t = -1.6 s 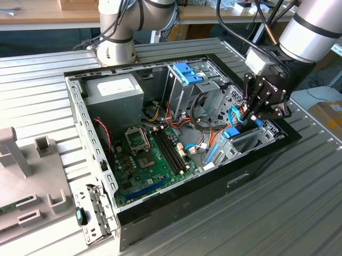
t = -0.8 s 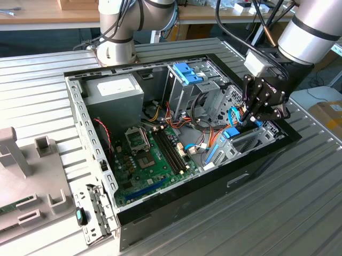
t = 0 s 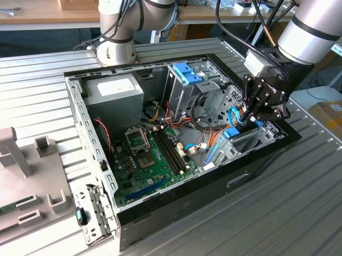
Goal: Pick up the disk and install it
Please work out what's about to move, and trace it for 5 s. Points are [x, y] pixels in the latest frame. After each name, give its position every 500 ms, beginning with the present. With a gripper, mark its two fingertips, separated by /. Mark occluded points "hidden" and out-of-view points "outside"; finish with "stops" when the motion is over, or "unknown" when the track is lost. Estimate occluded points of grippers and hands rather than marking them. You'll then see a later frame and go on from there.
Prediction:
black two-finger gripper: [240, 121]/[244, 125] [240, 121]/[244, 125] [240, 121]/[244, 125] [240, 121]/[244, 125] [240, 120]/[244, 125] [239, 120]/[245, 126] [241, 118]/[246, 124] [244, 116]/[248, 122] [246, 115]/[249, 121] stops

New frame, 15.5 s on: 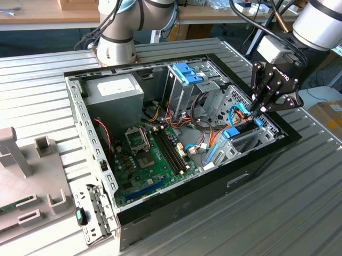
black two-finger gripper: [249, 110]/[253, 115] [249, 109]/[253, 114] [250, 109]/[253, 114] [249, 110]/[253, 115] [248, 112]/[252, 117] [246, 113]/[250, 118] [245, 114]/[249, 119] [245, 115]/[249, 119] stops

